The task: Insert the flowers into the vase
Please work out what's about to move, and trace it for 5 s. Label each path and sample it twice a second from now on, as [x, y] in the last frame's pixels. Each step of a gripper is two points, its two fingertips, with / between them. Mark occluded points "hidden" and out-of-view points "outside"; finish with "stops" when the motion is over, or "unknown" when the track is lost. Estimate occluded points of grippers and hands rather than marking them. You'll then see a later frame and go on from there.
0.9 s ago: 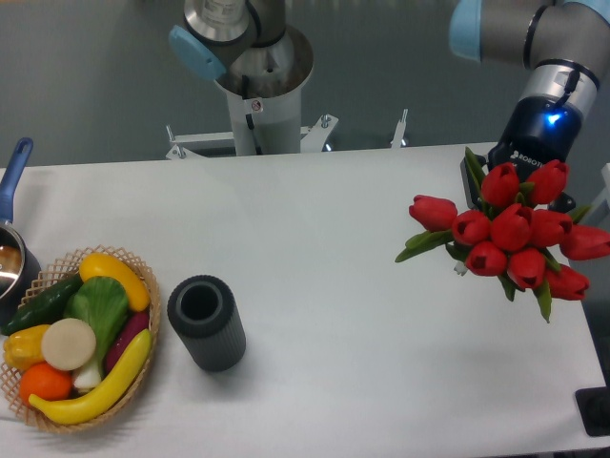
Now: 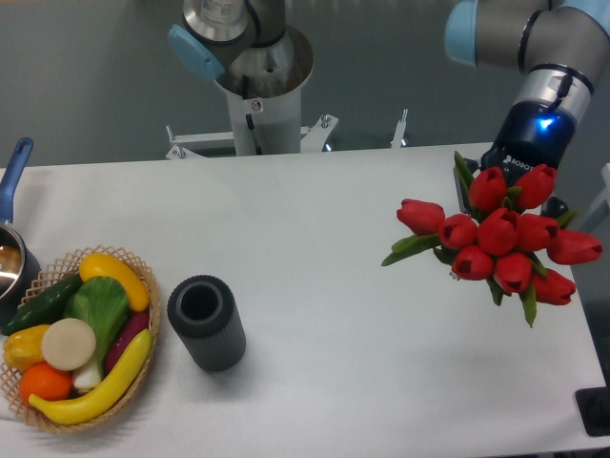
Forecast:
red tulip bouquet: [496, 239] [481, 245] [415, 226] [334, 200] [263, 181] [222, 188] [182, 195] [181, 213] [180, 231] [184, 248] [179, 258]
gripper: [479, 258]/[471, 254] [470, 265]/[462, 261] [435, 282]/[427, 278] [348, 254]/[341, 249] [269, 232]/[263, 226] [204, 237]/[200, 230] [199, 244]/[194, 237] [191, 257]/[186, 249] [193, 266]/[189, 258] [197, 278]/[193, 270] [198, 284]/[194, 277]

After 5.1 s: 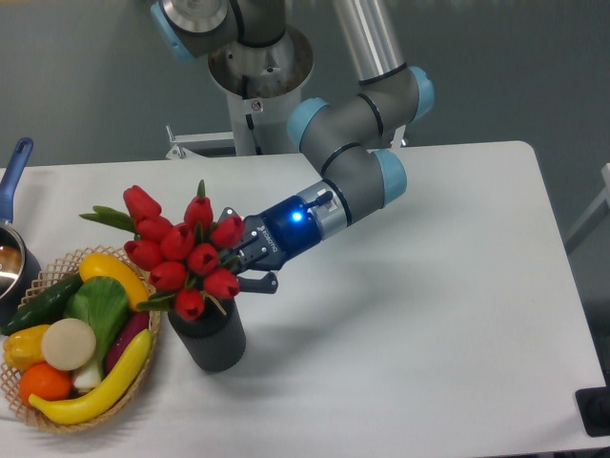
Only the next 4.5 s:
red tulip bouquet: [178, 260] [169, 268] [172, 274] [170, 282] [162, 298] stops
gripper: [198, 286]/[194, 279] [185, 291]/[180, 283] [190, 300]/[185, 292] [192, 303]/[183, 287] [198, 309]/[182, 281] [212, 310]/[181, 258] [277, 292]/[237, 248] [413, 267]/[358, 238] [551, 210]/[480, 199] [595, 172]/[523, 164]

